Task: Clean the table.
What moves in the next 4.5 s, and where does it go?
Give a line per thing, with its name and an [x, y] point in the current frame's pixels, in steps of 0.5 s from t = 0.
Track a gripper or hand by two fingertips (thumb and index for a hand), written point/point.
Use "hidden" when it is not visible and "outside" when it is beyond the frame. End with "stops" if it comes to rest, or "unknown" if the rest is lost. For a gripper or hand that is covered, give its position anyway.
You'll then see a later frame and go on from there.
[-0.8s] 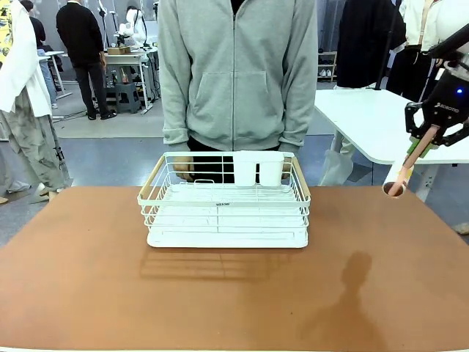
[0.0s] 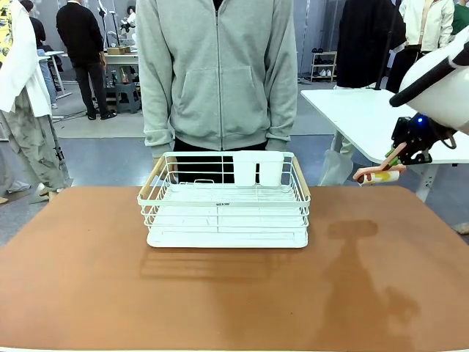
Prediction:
pink lint roller: [380, 169] [375, 180] [371, 190] [366, 201] [366, 206] [367, 212] stops
hand on the left: [172, 175]/[169, 183] [176, 175]/[172, 183] [179, 175]/[175, 183] [182, 175]/[178, 183] [183, 175]/[178, 183] [183, 175]/[179, 183] [180, 175]/[175, 183] [170, 176]/[166, 184] [163, 177]/[160, 185] [161, 177]/[158, 186]
hand on the right: [267, 172]/[269, 180] [267, 172]/[269, 180] [267, 172]/[269, 180] [267, 172]/[270, 180] [267, 172]/[270, 180] [267, 172]/[270, 180] [264, 172]/[266, 180] [258, 172]/[261, 180] [253, 172]/[255, 180] [251, 172]/[253, 180]
robot's right gripper: [392, 165]/[389, 158] [381, 185]/[379, 179] [376, 191]/[375, 185] [377, 199]/[373, 185] [387, 212]/[378, 185] [398, 209]/[386, 180] [396, 193]/[384, 165] stops

